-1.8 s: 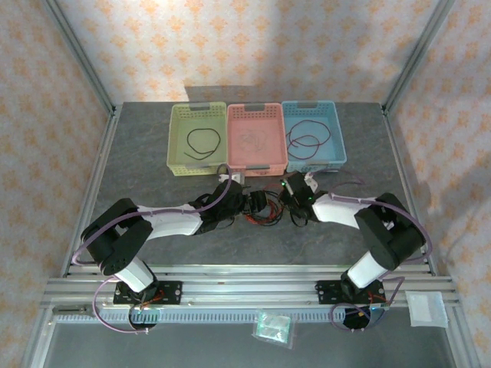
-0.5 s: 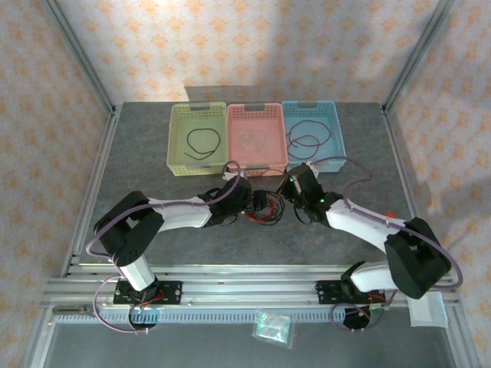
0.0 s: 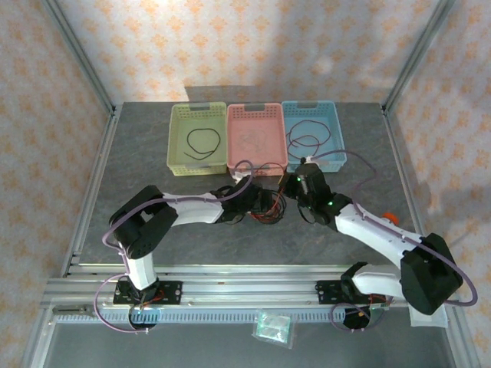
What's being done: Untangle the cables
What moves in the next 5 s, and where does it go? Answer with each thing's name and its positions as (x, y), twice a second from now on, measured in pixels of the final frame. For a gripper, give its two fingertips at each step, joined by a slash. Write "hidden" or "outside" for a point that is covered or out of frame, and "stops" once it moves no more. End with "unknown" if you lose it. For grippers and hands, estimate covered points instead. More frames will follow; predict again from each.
red cable: (269, 193) (271, 183) (280, 168) (295, 154) (309, 143) (317, 136) (321, 127) (325, 113) (322, 113) (315, 130) (311, 142)
black cable: (262, 207) (262, 207) (260, 207) (258, 207) (255, 207) stops
robot's left gripper: (244, 200)/(267, 199) (240, 202)/(264, 202) (234, 204)/(258, 204) (233, 204)/(257, 205) (230, 205)/(253, 207) (227, 195)/(252, 195) (229, 156)/(254, 154) (263, 132)/(287, 131) (279, 124)/(303, 123) (283, 137)/(307, 137) (273, 157)/(297, 159)
robot's right gripper: (284, 179)/(284, 179) (285, 165)/(285, 165) (295, 152)/(295, 152) (313, 134)/(313, 134) (327, 128)/(327, 128) (338, 124)/(338, 124) (340, 109)/(340, 109) (345, 91)/(345, 91) (342, 84)/(342, 84) (329, 117)/(329, 117) (322, 129)/(330, 134)

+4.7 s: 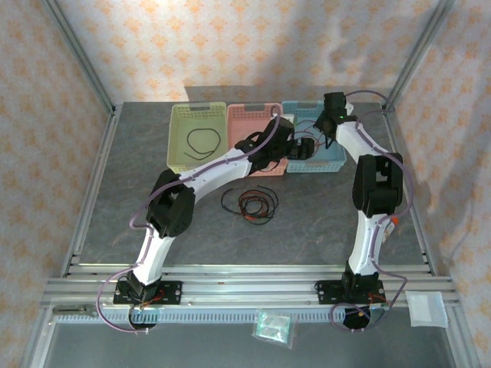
robot's left gripper: (284, 143)/(308, 144) (258, 159)/(282, 161) (221, 186)/(245, 186) (210, 204)/(232, 201) (213, 198)/(227, 197) (216, 193)/(226, 194) (216, 195)/(224, 196) (216, 196)/(224, 197) (218, 197)/(222, 197) (221, 196)/(221, 196) (215, 176)/(215, 176)
robot's right gripper: (327, 126)/(328, 127) (316, 129)/(326, 133) (291, 144)/(300, 146) (271, 191)/(279, 192) (270, 189)/(277, 190) (269, 183)/(275, 184) (268, 182)/(274, 182) (268, 182)/(274, 182) (268, 182)/(274, 183) (269, 182)/(275, 182) (272, 173)/(287, 175)

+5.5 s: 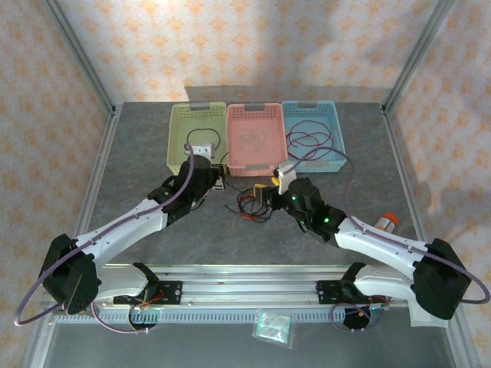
black cable: (243, 190) (244, 189) (247, 185) (259, 173) (271, 160) (274, 152) (275, 150) (274, 145) (256, 128) (241, 112) (212, 110)
robot's left gripper: (220, 166)/(220, 166) (223, 164)/(224, 164) (226, 156)/(227, 156) (217, 148)/(231, 148) (224, 150)/(242, 152) (242, 172)/(259, 177) (257, 181)/(264, 183) (256, 166)/(256, 167) (237, 124)/(237, 124) (225, 97)/(225, 97) (199, 91)/(199, 91)
robot's right gripper: (258, 185)/(273, 179) (238, 194)/(250, 183) (236, 182)/(239, 179) (258, 162)/(258, 162) (274, 140)/(274, 140) (278, 131)/(278, 131) (278, 131)/(278, 131) (280, 132)/(280, 132) (265, 142)/(274, 139) (255, 153)/(272, 146) (233, 169)/(256, 162)

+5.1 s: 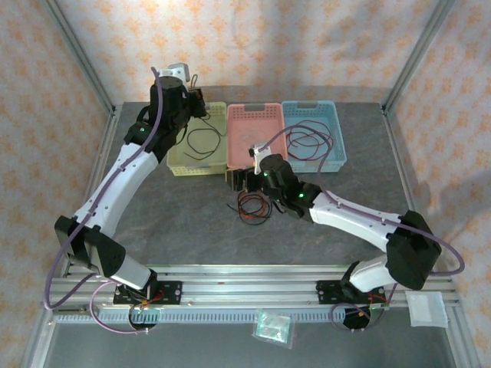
black cable: (206, 110) (199, 103) (196, 110) (201, 125) (203, 136) stops
robot's left gripper: (196, 91)/(196, 91) (183, 79)/(183, 79) (184, 86)/(184, 86) (195, 103)/(195, 103) (196, 130)/(201, 129) (187, 131)/(208, 128) (179, 123)/(205, 119) (204, 174)/(229, 173) (227, 196)/(250, 195) (233, 199)/(256, 199) (231, 198)/(254, 198)
robot's right gripper: (230, 171)/(253, 164) (253, 167)/(277, 161) (263, 162)/(290, 158) (259, 164)/(288, 160) (258, 158)/(287, 159) (264, 154)/(293, 157) (266, 157)/(291, 159) (269, 185)/(282, 186) (270, 198)/(277, 199) (273, 203)/(277, 204) (272, 205)/(276, 206)

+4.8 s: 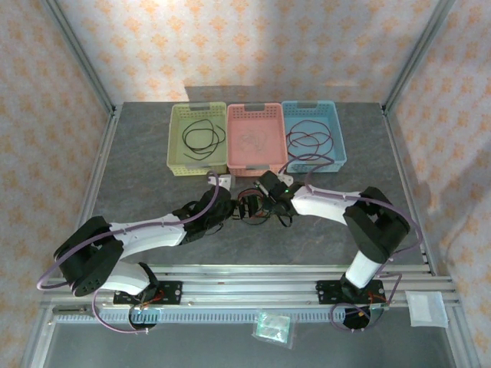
black cable: (255, 206) (255, 206) (256, 206) (256, 206) (256, 206) (256, 204) (258, 194) (259, 185) (259, 179) (258, 176) (245, 147)
robot's left gripper: (232, 199)/(255, 199) (230, 197)/(254, 197) (228, 197)/(251, 196) (226, 195)/(250, 195) (226, 196)/(250, 195) (226, 196)/(250, 196) (223, 191)/(246, 190) (226, 184)/(248, 184) (232, 175)/(251, 177) (235, 168)/(241, 169) (233, 146)/(234, 146)
robot's right gripper: (272, 204)/(276, 205) (272, 206)/(275, 207) (273, 207)/(276, 207) (277, 206)/(281, 206) (275, 204)/(279, 205) (279, 205)/(279, 205) (282, 189)/(282, 189) (283, 177)/(283, 177) (278, 171)/(278, 171) (281, 171)/(281, 171) (271, 168)/(284, 164)

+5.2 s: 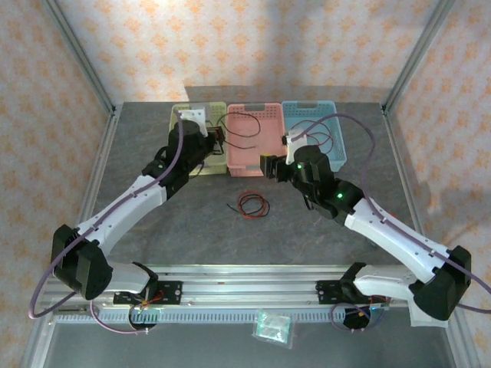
black cable: (237, 130) (207, 121) (196, 123) (196, 131) (196, 134) stops
black cable: (250, 206) (250, 206) (250, 206) (250, 206) (250, 206) (250, 206) (250, 206) (250, 206) (249, 202) (245, 192) (255, 183)
robot's left gripper: (220, 128)/(220, 128) (186, 113)/(186, 113) (181, 124)/(182, 124) (189, 127)/(193, 125) (182, 130)/(198, 122) (193, 145)/(211, 142) (196, 177)/(213, 173) (197, 194)/(211, 188) (199, 194)/(213, 188) (208, 184)/(221, 180) (214, 184)/(227, 181)
robot's right gripper: (265, 155)/(286, 150) (248, 136)/(273, 132) (229, 147)/(253, 141) (236, 147)/(261, 143) (253, 150)/(277, 152) (259, 179)/(276, 178) (249, 204)/(258, 201) (235, 205)/(243, 202) (239, 208)/(245, 205) (243, 190)/(243, 190) (254, 177)/(254, 177)

